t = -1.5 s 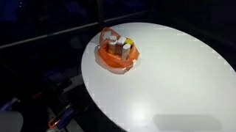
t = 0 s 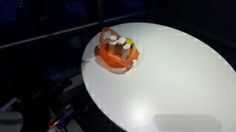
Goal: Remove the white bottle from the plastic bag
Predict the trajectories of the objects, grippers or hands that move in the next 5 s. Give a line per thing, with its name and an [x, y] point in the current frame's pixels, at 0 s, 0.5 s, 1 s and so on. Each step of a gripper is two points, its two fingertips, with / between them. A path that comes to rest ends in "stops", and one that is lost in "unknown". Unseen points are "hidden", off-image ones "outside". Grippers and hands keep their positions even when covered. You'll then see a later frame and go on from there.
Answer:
gripper: [110, 4]/[98, 1] [122, 17]/[109, 12] [129, 29]/[116, 23] [131, 32]/[118, 25] [132, 39]/[119, 32] [133, 50]/[120, 42] [131, 52]/[118, 45] [130, 53]/[117, 45] [128, 54]/[116, 47] [128, 53]/[119, 47] [127, 52]/[122, 49]

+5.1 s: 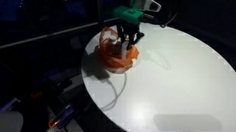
white bottle with blue logo: [125, 51] [126, 40] [135, 31] [147, 35] [153, 47] [153, 54] [152, 57] stops
gripper: [127, 50]/[123, 47] [128, 38]/[122, 35] [138, 28]/[132, 25] [151, 32]/[145, 28] [157, 46]/[152, 42] [156, 53]/[152, 48] [155, 56]/[151, 52] [157, 57]/[149, 49] [154, 46]/[142, 37] [146, 36]/[132, 29] [133, 31]/[120, 23]

